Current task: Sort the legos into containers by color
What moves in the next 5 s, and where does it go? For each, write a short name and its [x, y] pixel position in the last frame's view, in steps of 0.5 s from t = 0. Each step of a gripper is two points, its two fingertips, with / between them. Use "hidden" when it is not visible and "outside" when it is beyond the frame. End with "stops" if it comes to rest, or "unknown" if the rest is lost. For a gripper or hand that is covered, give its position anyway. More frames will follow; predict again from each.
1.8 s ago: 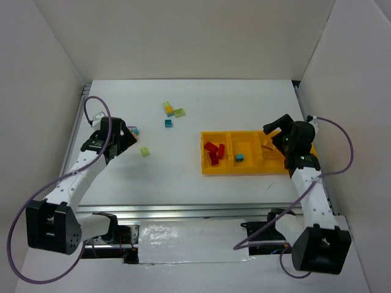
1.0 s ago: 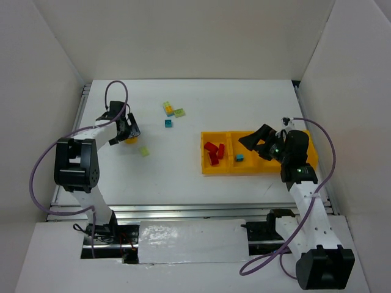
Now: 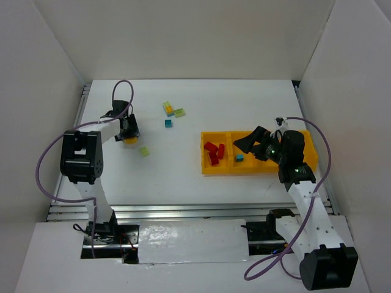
large teal brick: hidden hidden [192, 137] [206, 159] [208, 158] [229, 144] [235, 144] [243, 146] hidden [243, 146] [243, 146]
rounded yellow brick: [130, 139] [135, 131] hidden hidden hidden [192, 167] [182, 159] [175, 154] [182, 153] [191, 154] [190, 152]
robot's left gripper: [123, 139]/[136, 136] [125, 132]/[139, 129] [179, 134]/[191, 143] [197, 154]/[204, 169] [197, 154]/[204, 169] [192, 158]/[199, 173] [177, 146]/[190, 156] [167, 149]/[181, 153] [174, 151]/[185, 145] [187, 155]/[195, 145] [185, 153]/[193, 142]
robot's right gripper: [235, 142]/[248, 148] [233, 142]/[245, 147] [216, 142]/[225, 145] [200, 153]/[212, 155] [200, 156]/[205, 157] [223, 140]/[228, 142] [243, 139]/[249, 143] [236, 131]/[252, 140] [208, 160]/[218, 151] [188, 162]/[200, 153] [182, 155]/[197, 149]

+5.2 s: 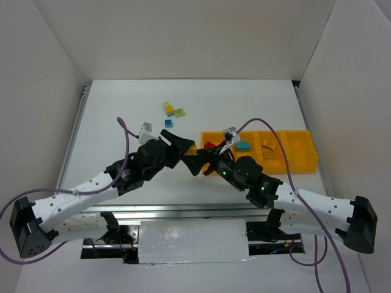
rounded yellow brick: [190, 151] [192, 151] [194, 150] hidden hidden [214, 142] hidden hidden [266, 142] hidden hidden
robot's left gripper: [185, 152]/[193, 141] [187, 153]/[196, 142] [190, 151]/[199, 141] [192, 151]/[201, 141] [188, 152]/[200, 140] [149, 140]/[167, 131] [127, 151]/[150, 148] [130, 157]/[153, 156] [128, 155]/[149, 149] [133, 152]/[152, 145] [137, 156]/[151, 149]
robot's right gripper: [183, 155]/[197, 149] [194, 152]/[209, 147] [189, 156]/[204, 151] [187, 149]/[199, 147] [189, 150]/[196, 148] [243, 133]/[250, 136] [266, 135]/[273, 139] [263, 136]/[277, 146] [251, 123]/[269, 134] [218, 148]/[235, 151] [217, 158]/[233, 158]

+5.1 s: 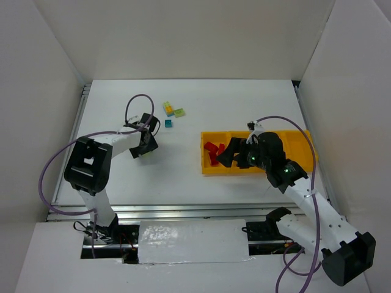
square lime brick: [145, 151] [147, 153] [190, 146] hidden hidden [229, 142] hidden hidden hidden hidden hidden
robot's left gripper: [137, 155]/[150, 149] [143, 154]/[150, 150] [188, 148]/[195, 144] [203, 154]/[208, 149] [204, 153]/[209, 148] [196, 152]/[211, 140] [162, 143]/[181, 136] [148, 152]/[170, 148] [144, 153]/[165, 149] [145, 136]/[165, 129] [156, 120]/[174, 117]
robot's right gripper: [217, 158]/[233, 158] [211, 165]/[226, 165] [199, 160]/[211, 160] [201, 153]/[211, 152] [202, 152]/[206, 151] [209, 153]/[212, 152] [295, 123]/[297, 128] [296, 136]/[298, 140] [292, 130]/[301, 148] [248, 116]/[265, 126] [232, 142]/[247, 145]

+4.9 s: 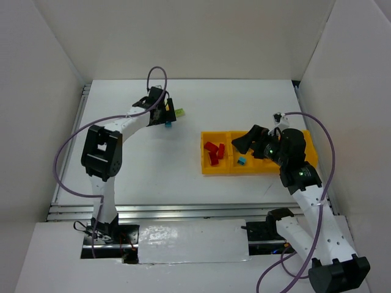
small teal brick: [168, 123] [168, 124] hidden hidden hidden hidden hidden hidden hidden hidden [249, 157]
robot's left gripper: [155, 123]/[172, 120] [158, 122]/[173, 119] [162, 124]/[169, 123] [175, 123]/[183, 122] [221, 129]/[229, 130] [235, 140]/[244, 143] [215, 127]/[234, 130] [173, 105]/[191, 100] [171, 114]/[186, 111] stops
robot's right gripper: [233, 141]/[248, 144] [229, 146]/[244, 147] [229, 146]/[243, 148] [230, 145]/[245, 147] [260, 136]/[275, 143] [261, 137]/[276, 145] [259, 138]/[274, 145] [244, 142]/[259, 147] [238, 143]/[252, 147] [235, 144]/[250, 147] [232, 146]/[247, 149]

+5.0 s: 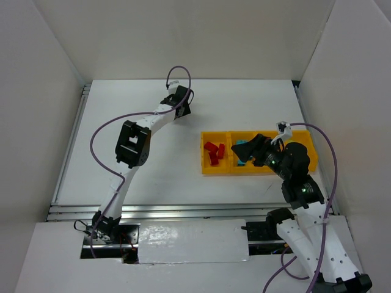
rectangular lime brick: hidden hidden hidden [198, 147] [207, 160] [210, 162] hidden hidden [293, 150] hidden hidden
robot's left gripper: [174, 114]/[184, 111] [172, 121]/[183, 119] [181, 123]/[192, 126] [196, 146]/[203, 156] [208, 157]/[212, 170] [206, 154]/[212, 171] [172, 143]/[192, 150] [158, 159]/[179, 163] [155, 162]/[175, 164] [142, 144]/[163, 140] [153, 114]/[171, 113]
robot's right gripper: [232, 146]/[247, 149] [232, 145]/[246, 148] [232, 140]/[247, 144] [222, 138]/[233, 145] [203, 156]/[212, 160] [205, 159]/[208, 161] [254, 132]/[258, 136] [298, 137]/[300, 142] [303, 137]/[307, 147] [280, 116]/[292, 135] [237, 137]/[252, 144]

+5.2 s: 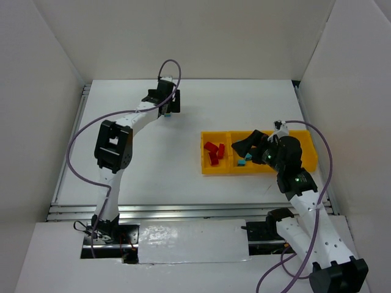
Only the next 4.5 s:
lime, yellow and teal brick stack: [167, 109] [166, 109] [169, 112] [179, 132] [196, 175] [197, 189] [195, 195] stops
robot's left gripper: [156, 107]/[174, 108] [157, 107]/[171, 108] [163, 115]/[170, 115] [187, 129]/[192, 135] [197, 180]/[196, 189] [194, 187]/[194, 195] [191, 196]/[190, 203] stops
robot's right gripper: [233, 145]/[247, 150] [231, 148]/[245, 151] [230, 149]/[244, 152] [227, 149]/[239, 147] [224, 176]/[225, 157] [211, 194]/[208, 177] [204, 193]/[203, 179] [196, 199]/[195, 187] [194, 196]/[193, 185] [193, 195]/[193, 185]

